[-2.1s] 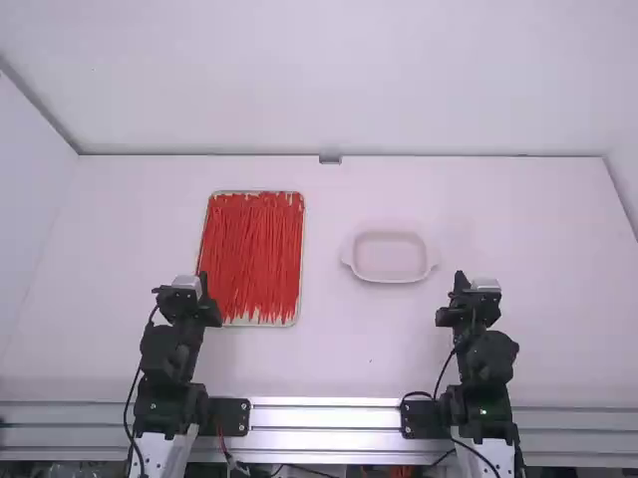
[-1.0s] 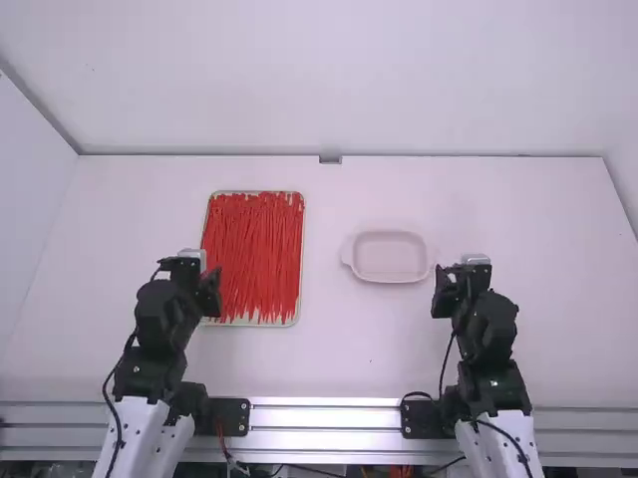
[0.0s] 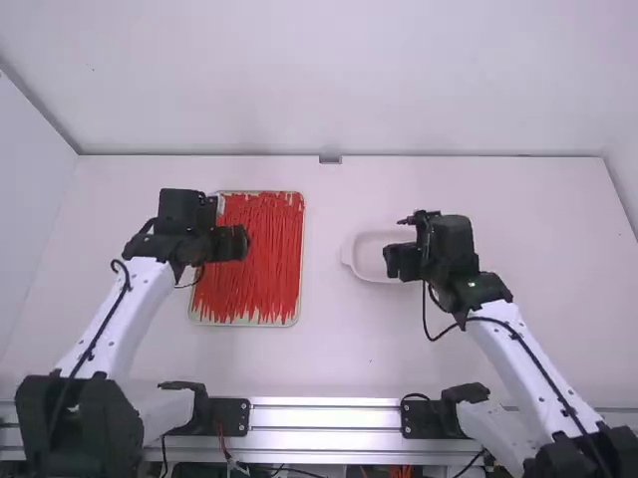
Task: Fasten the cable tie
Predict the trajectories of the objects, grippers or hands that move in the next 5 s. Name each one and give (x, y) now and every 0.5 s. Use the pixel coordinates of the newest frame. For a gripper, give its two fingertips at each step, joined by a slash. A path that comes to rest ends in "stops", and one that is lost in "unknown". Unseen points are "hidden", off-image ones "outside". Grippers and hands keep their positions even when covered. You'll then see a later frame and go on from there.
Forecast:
robot's left gripper: (214, 245)/(249, 241) (213, 232)/(252, 226) (206, 206)/(246, 202) (228, 181)/(266, 180) (255, 192)/(290, 193) (260, 197)/(285, 196) (269, 205)/(283, 204) (272, 205)/(280, 205) (273, 209)/(278, 208) (275, 207)/(277, 207) (271, 204)/(273, 204)
robot's right gripper: (383, 250)/(420, 244) (371, 258)/(411, 256) stops

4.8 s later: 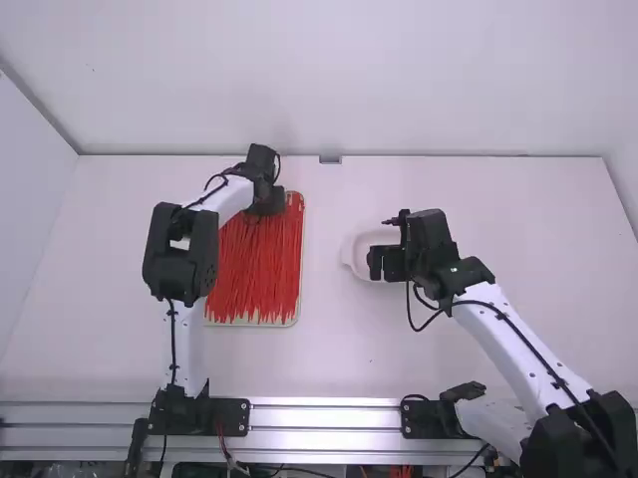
red cable tie: (264, 251) (261, 238) (249, 214) (227, 223) (258, 234) (286, 244) (309, 251) (317, 252) (333, 239) (342, 227) (338, 227)
robot's left gripper: (272, 208)/(274, 208) (269, 196)/(270, 196) (242, 136)/(244, 135) (204, 150)/(207, 150) (236, 190)/(238, 190) (291, 188)/(293, 188) (302, 189)/(303, 190) (306, 190)/(307, 191) (282, 175)/(304, 190) (286, 159)/(302, 205) (329, 157)/(322, 202)
robot's right gripper: (367, 257)/(408, 253) (367, 257)/(408, 253) (367, 253)/(407, 249) (357, 238)/(396, 234) (311, 243)/(342, 224) (280, 251)/(310, 222) (286, 239)/(312, 219) (302, 222)/(302, 222) (319, 210)/(319, 210) (339, 195)/(339, 195) (321, 206)/(321, 206)

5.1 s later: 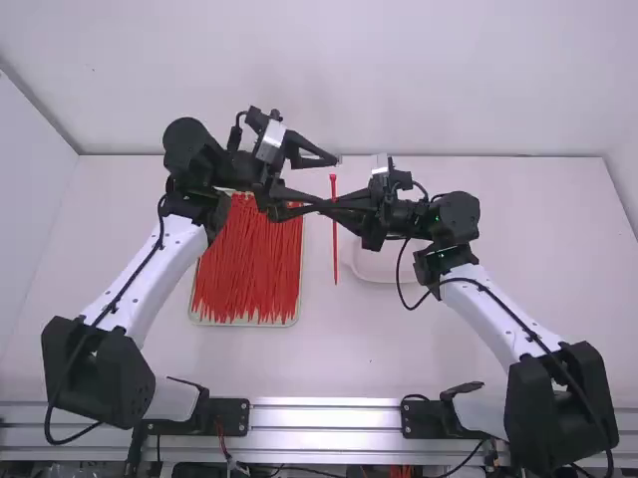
red cable tie: (335, 229) (333, 227) (334, 220) (319, 193) (319, 190) (316, 190) (341, 173) (363, 161) (380, 157) (397, 154) (393, 153)
robot's left gripper: (336, 162)/(327, 204) (343, 179)/(340, 192) (341, 178)/(341, 178) (323, 145)/(323, 145) (322, 142)/(322, 142) (319, 140)/(319, 140) (318, 120)/(313, 157) (308, 110)/(306, 147) (305, 106)/(309, 138) (299, 105)/(311, 129) (310, 112)/(325, 134)
robot's right gripper: (320, 206)/(320, 206) (319, 203)/(319, 203) (316, 220)/(321, 188) (315, 240)/(319, 202) (304, 251)/(305, 216) (307, 235)/(307, 230) (315, 225)/(315, 225) (363, 186)/(363, 186) (409, 179)/(409, 179) (400, 188)/(400, 188) (391, 195)/(391, 195)

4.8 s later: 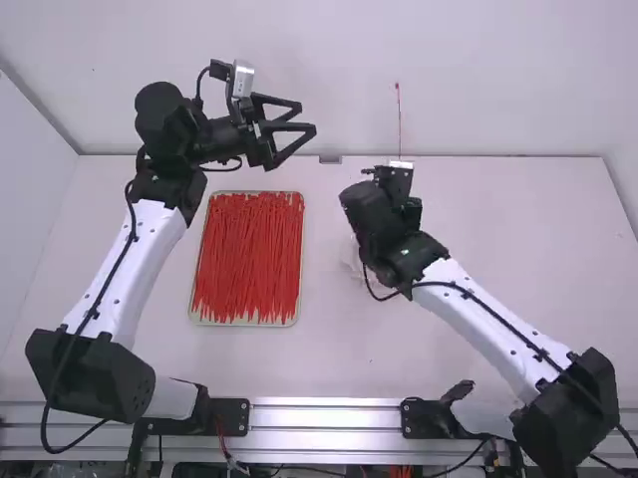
red cable tie: (400, 152) (384, 155) (369, 158) (358, 158) (347, 159) (335, 163) (323, 168) (311, 172) (311, 182) (314, 186) (317, 190)
robot's left gripper: (301, 106)/(314, 129) (322, 114)/(337, 139) (332, 107)/(348, 131) (332, 105)/(343, 116) (337, 110)/(337, 110) (324, 105)/(324, 105) (305, 105)/(305, 105) (312, 130)/(312, 130) (313, 144)/(313, 144) (315, 145)/(315, 145) (321, 149)/(321, 149)
robot's right gripper: (398, 191)/(398, 191) (389, 197)/(389, 197) (382, 198)/(382, 198) (368, 204)/(368, 204) (365, 202)/(365, 202) (309, 210)/(358, 198) (318, 192)/(371, 169) (324, 201)/(361, 163) (335, 194)/(348, 145) (312, 203)/(311, 165) (308, 187)/(308, 187)

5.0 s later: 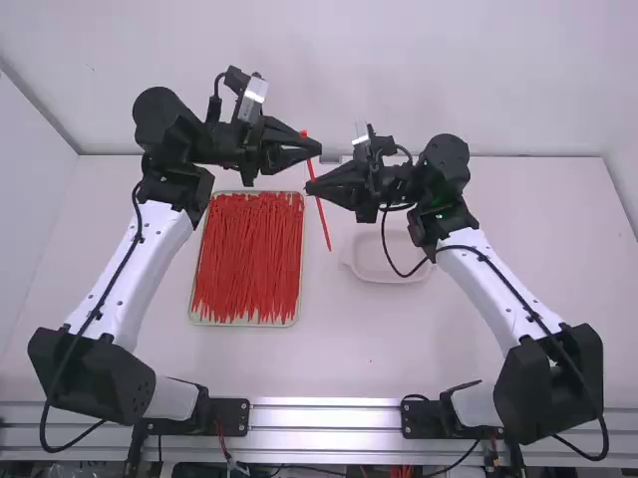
red cable tie: (317, 190) (311, 181) (310, 172) (316, 168) (315, 170) (315, 169) (309, 181) (305, 187) (301, 186) (294, 189) (294, 192)
robot's left gripper: (321, 149)/(321, 149) (320, 128)/(320, 139) (320, 128)/(319, 136) (319, 122)/(319, 131) (319, 119)/(319, 128) (319, 124)/(319, 124) (313, 124)/(313, 124) (310, 135)/(310, 135) (296, 121)/(296, 121) stops
robot's right gripper: (308, 187)/(308, 187) (303, 180)/(303, 180) (302, 171)/(302, 171) (307, 167)/(307, 167) (307, 168)/(307, 168) (307, 169)/(307, 169) (312, 203)/(310, 153) (328, 234)/(315, 189) (330, 239)/(318, 181) (331, 232)/(325, 178) (317, 237)/(312, 196)

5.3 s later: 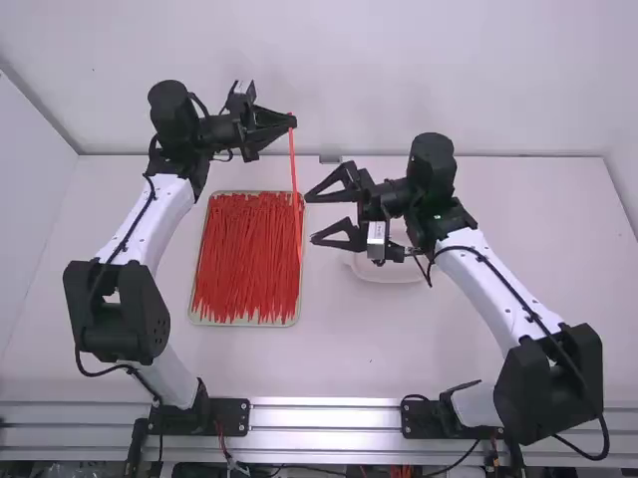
red cable tie: (295, 188) (298, 186) (305, 187) (305, 185) (305, 185) (305, 185) (304, 183) (304, 178) (303, 173) (296, 152) (293, 151)
robot's left gripper: (296, 121)/(296, 121) (296, 121)/(296, 121) (304, 123)/(304, 123) (304, 123)/(304, 123) (304, 123)/(304, 123) (304, 123)/(304, 123) (304, 124)/(304, 124) (304, 127)/(304, 127) (304, 122)/(304, 122) (299, 104)/(299, 104) (300, 124)/(300, 124)
robot's right gripper: (313, 240)/(307, 201) (312, 231)/(309, 211) (305, 231)/(304, 221) (305, 226)/(305, 226) (305, 227)/(305, 227) (305, 227)/(305, 227) (304, 224)/(304, 224) (301, 211)/(301, 211) (296, 205)/(296, 205) (291, 166)/(291, 166) (289, 164)/(289, 164)

